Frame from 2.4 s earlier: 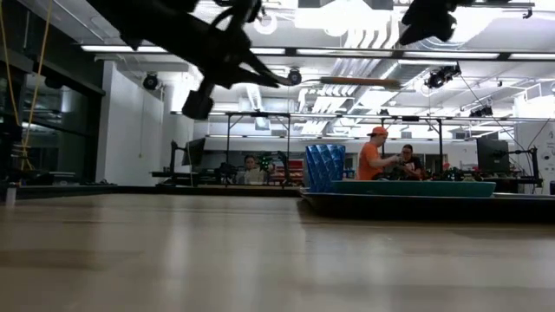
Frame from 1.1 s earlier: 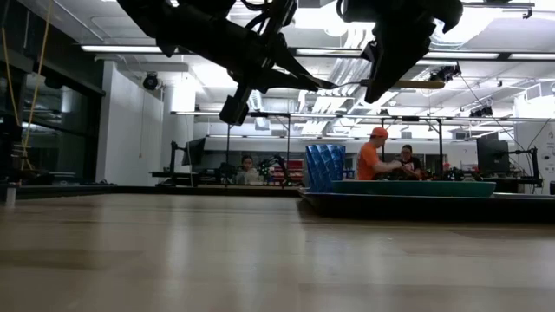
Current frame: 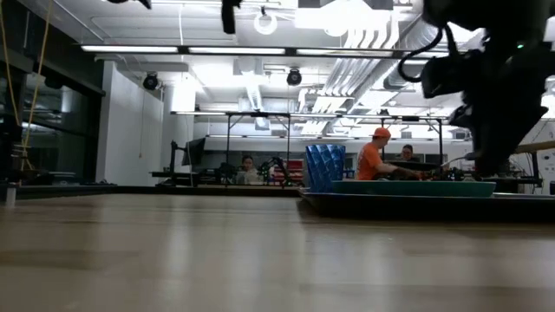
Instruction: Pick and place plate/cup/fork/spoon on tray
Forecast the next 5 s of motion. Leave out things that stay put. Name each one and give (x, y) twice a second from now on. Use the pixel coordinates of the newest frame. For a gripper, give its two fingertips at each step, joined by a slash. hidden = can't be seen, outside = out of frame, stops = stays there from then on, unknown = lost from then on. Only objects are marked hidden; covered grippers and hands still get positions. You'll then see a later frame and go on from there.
fork with wooden handle: (486, 159) (457, 179) hidden hidden hidden hidden hidden hidden hidden hidden hidden
robot's right gripper: (483, 176)/(481, 177) (452, 204)/(450, 204) (448, 204)/(446, 203) (452, 205)/(446, 203) (453, 205)/(446, 203) (463, 203)/(455, 201) (465, 189)/(456, 188) (467, 189)/(458, 187) (425, 176)/(425, 177) (409, 183)/(409, 183) (431, 193)/(431, 193)

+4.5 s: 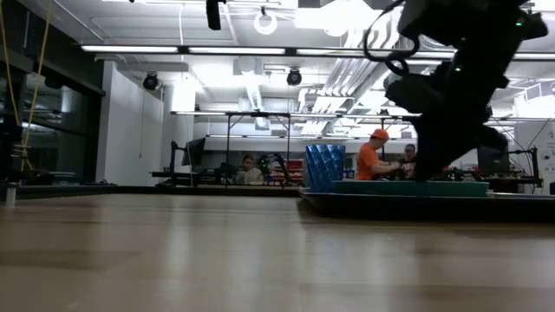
robot's right gripper: (413, 184)/(413, 184) (430, 195)/(430, 195) (427, 211)/(427, 211) (418, 198)/(418, 198) (414, 70)/(414, 70) outside outside outside outside outside outside

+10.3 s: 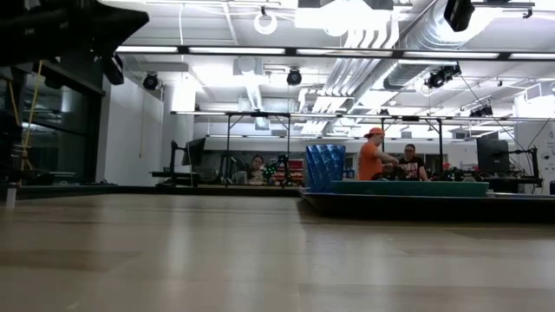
robot's left gripper: (148, 16)/(148, 16) (136, 49)/(136, 49) (128, 61)/(128, 61) stops
robot's right gripper: outside outside outside outside outside (457, 14)/(457, 14) (432, 78)/(432, 78) stops

